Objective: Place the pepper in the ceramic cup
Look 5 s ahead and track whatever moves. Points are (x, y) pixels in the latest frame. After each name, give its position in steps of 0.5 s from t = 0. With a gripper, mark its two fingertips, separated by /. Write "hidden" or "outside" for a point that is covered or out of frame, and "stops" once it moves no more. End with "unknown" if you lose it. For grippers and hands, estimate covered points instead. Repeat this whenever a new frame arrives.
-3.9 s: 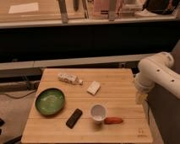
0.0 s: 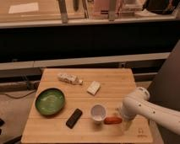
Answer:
red pepper: (113, 121) (113, 121) (113, 121) (113, 121) (115, 126) (116, 131) stops
robot's right gripper: (125, 129)/(116, 109) (124, 129)/(116, 109) (124, 129)/(115, 110) (122, 125)/(116, 114) (119, 120)/(117, 117) (115, 116)/(114, 115) (113, 119)/(111, 114) (120, 126)/(113, 108) (124, 135)/(117, 112) (122, 142)/(116, 118) outside/(115, 121)

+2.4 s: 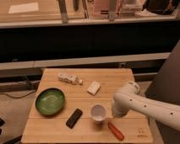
robot's right gripper: (115, 116)/(114, 115) (114, 118)/(112, 114) (119, 125)/(113, 109) (123, 133)/(116, 111) (123, 141)/(116, 117) outside/(115, 121) outside/(114, 121) outside/(114, 122) (115, 142)/(113, 125) (114, 135)/(114, 131) (114, 133)/(114, 131)

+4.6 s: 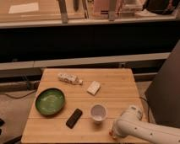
robot's right gripper: (114, 133)/(114, 131) (114, 133)/(114, 131) (114, 131)/(114, 130) (114, 133)/(112, 125) (113, 131)/(111, 124) (112, 137)/(109, 119) (111, 137)/(107, 116) (109, 131)/(106, 115) (110, 136)/(106, 113) (112, 136)/(107, 113) (114, 138)/(109, 115)

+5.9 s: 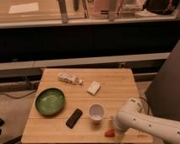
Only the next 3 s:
red pepper: (115, 133) (115, 132) (115, 132) (115, 131) (114, 126) (115, 120) (117, 113)
robot's right gripper: (117, 141)/(112, 118) (115, 139)/(111, 123) (114, 132)/(113, 129) (113, 129)/(113, 128) (112, 123)/(112, 121) (114, 116)/(114, 115) (115, 112)/(115, 110)

